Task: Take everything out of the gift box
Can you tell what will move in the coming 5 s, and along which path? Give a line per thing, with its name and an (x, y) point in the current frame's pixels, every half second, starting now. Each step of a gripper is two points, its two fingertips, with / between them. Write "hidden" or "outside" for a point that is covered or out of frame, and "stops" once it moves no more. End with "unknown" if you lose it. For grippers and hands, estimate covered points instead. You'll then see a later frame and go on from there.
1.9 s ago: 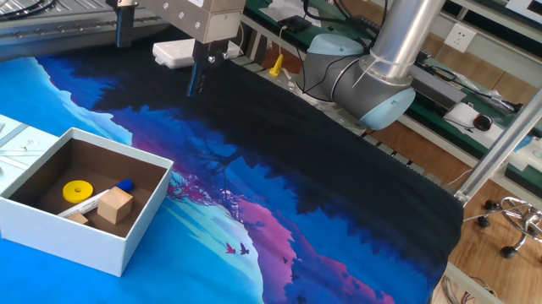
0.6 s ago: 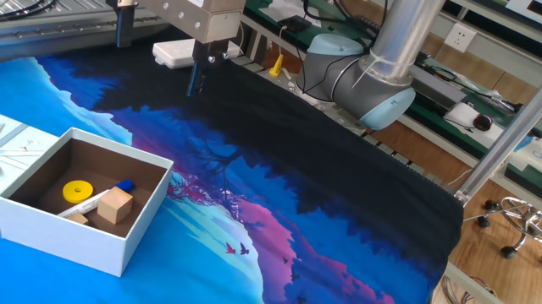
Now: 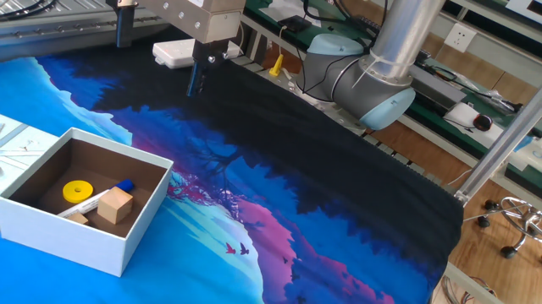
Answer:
robot gripper: (123, 47)/(192, 95) (123, 47)/(192, 95) (168, 53)/(236, 89) (197, 58)/(256, 82) (213, 62)/(252, 75) (225, 67)/(238, 71) (221, 72)/(228, 73) (191, 84)/(199, 86) (194, 81)/(201, 83) (189, 79)/(196, 81) (180, 78)/(186, 80)

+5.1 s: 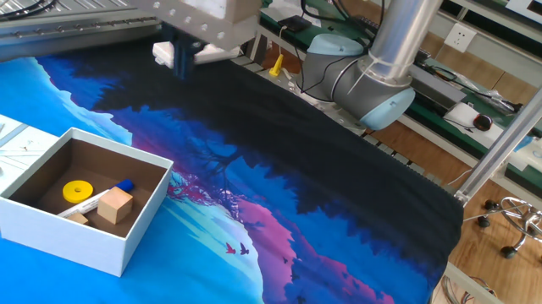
large wooden cube: (115, 205) (115, 205) (115, 205) (115, 205) (115, 205) (114, 207) (112, 207) (107, 180) (58, 136) (4, 127) hidden
robot gripper: (178, 78)/(185, 80) (86, 150)/(96, 155) (79, 176)/(100, 189) (92, 184)/(128, 205) (102, 191)/(139, 212) (105, 199)/(134, 216) (103, 199)/(124, 215) (98, 174)/(120, 191) (50, 123)/(74, 142) (0, 117)/(19, 134) (0, 125)/(3, 141)

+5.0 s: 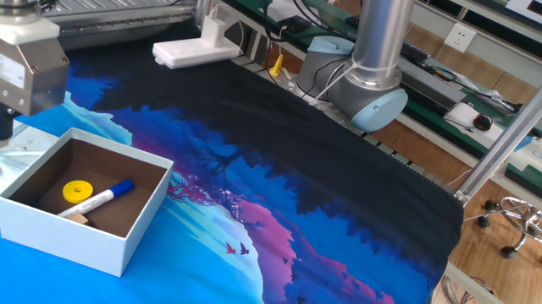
white marker with blue cap: (93, 202) (93, 202) (93, 202) (93, 202) (93, 202) (93, 202) (93, 202) (94, 202) (95, 201) (92, 201) (74, 189)
robot gripper: (0, 125)/(3, 141) (0, 126)/(7, 143) (4, 105)/(32, 122) (24, 113)/(59, 131) (65, 157)/(93, 179) (83, 179)/(109, 201) (91, 180)/(113, 202) (100, 187)/(122, 208) (108, 190)/(120, 202) (111, 187)/(121, 198) (105, 168)/(116, 177)

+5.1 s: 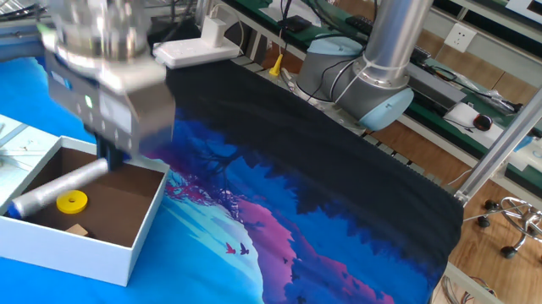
white marker with blue cap: (68, 185) (46, 136) (17, 104) (24, 114) (33, 126) (42, 138) (42, 138) (41, 138) (40, 139) (38, 139) (34, 140)
robot gripper: (103, 162)/(114, 171) (82, 115)/(93, 122) (43, 85)/(54, 91) (31, 85)/(61, 94) (15, 85)/(69, 97) (0, 84)/(77, 100) (16, 147)/(86, 164) (45, 178)/(92, 192) (69, 195)/(93, 206) (62, 192)/(83, 205) (57, 193)/(84, 212)

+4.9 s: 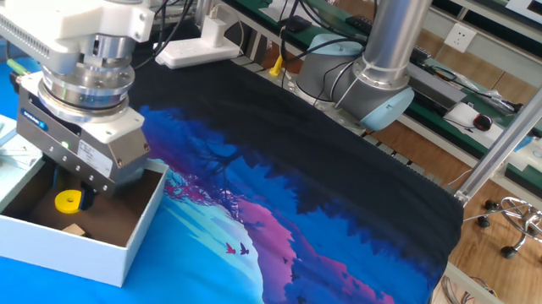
white marker with blue cap: (36, 139) (29, 140) stops
yellow disc: (70, 201) (65, 201) (67, 202) (71, 196) (70, 196) (68, 195) (68, 195) (75, 203) (81, 209) stops
robot gripper: (57, 193)/(84, 211) (56, 194)/(83, 214) (58, 194)/(84, 214) (62, 188)/(88, 209) (61, 186)/(86, 207) (58, 188)/(84, 209) (58, 188)/(83, 209) (66, 197)/(93, 218) (69, 199)/(97, 219) (64, 199)/(91, 219) (63, 203)/(93, 223)

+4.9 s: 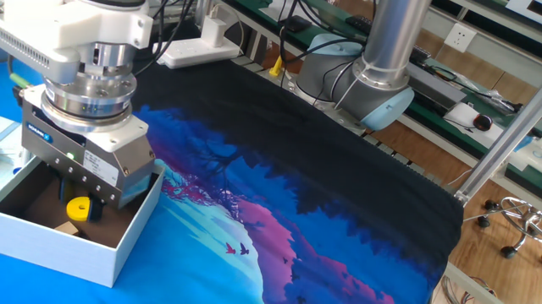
yellow disc: (81, 209) (81, 209) (83, 209) (86, 203) (61, 162) hidden hidden hidden hidden hidden hidden
robot gripper: (63, 203)/(93, 223) (64, 206)/(93, 225) (68, 207)/(93, 224) (73, 200)/(97, 218) (48, 158)/(74, 176) (17, 134)/(31, 152) (0, 129)/(0, 146) (0, 123)/(3, 145) (0, 122)/(22, 149) (3, 137)/(50, 168) (16, 178)/(82, 212)

